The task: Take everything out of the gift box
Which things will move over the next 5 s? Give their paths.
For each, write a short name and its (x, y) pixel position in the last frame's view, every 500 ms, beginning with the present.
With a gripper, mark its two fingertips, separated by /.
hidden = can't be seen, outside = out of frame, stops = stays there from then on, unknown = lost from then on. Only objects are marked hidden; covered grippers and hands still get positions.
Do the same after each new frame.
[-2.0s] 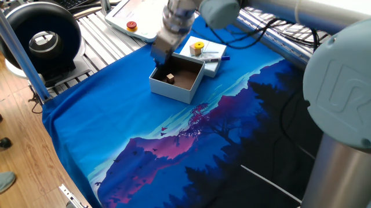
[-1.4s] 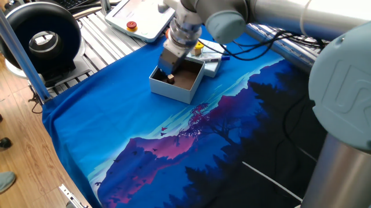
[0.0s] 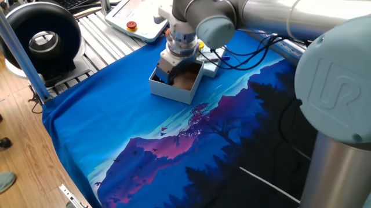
gripper: (172, 82)/(176, 78) (170, 76)/(174, 72) (166, 63)/(171, 59) (165, 59)/(169, 56) (164, 60)/(169, 57) (165, 59)/(170, 56) (162, 62)/(172, 53) (158, 63)/(175, 48) (166, 55)/(170, 52) stops

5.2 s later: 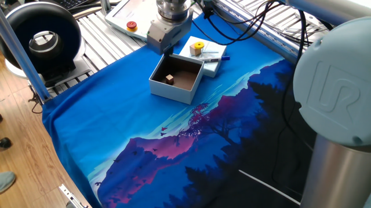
gripper: (167, 56)/(170, 53) (165, 63)/(169, 60) (168, 68)/(173, 65) (170, 75)/(175, 72) (166, 79)/(175, 73) (168, 78)/(172, 75) (168, 78)/(172, 75) (165, 79)/(173, 73) (167, 79)/(173, 75) (168, 78)/(172, 75) (170, 76)/(172, 74)

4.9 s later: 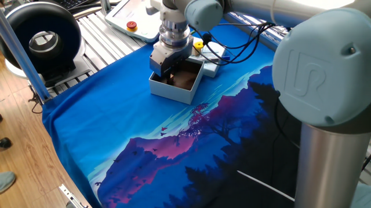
small wooden cube: (170, 79) (174, 65) (185, 37) hidden hidden (212, 44) stops
yellow disc: (199, 45) (199, 45) (199, 45) (199, 45) (201, 48) (205, 51) stops
gripper: (169, 77)/(171, 75) (173, 68)/(175, 66) (180, 42)/(182, 40) (198, 32)/(200, 29) (205, 34)/(207, 31) (204, 42)/(208, 26) (190, 44)/(193, 35) (172, 50)/(178, 41) (167, 60)/(169, 58) (162, 65)/(165, 64) (167, 68)/(170, 66)

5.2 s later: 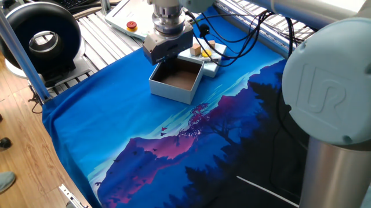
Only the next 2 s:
gripper: (169, 68)/(172, 66) (166, 64)/(169, 63) (165, 65)/(167, 63) (169, 54)/(171, 53) (173, 52)/(176, 51)

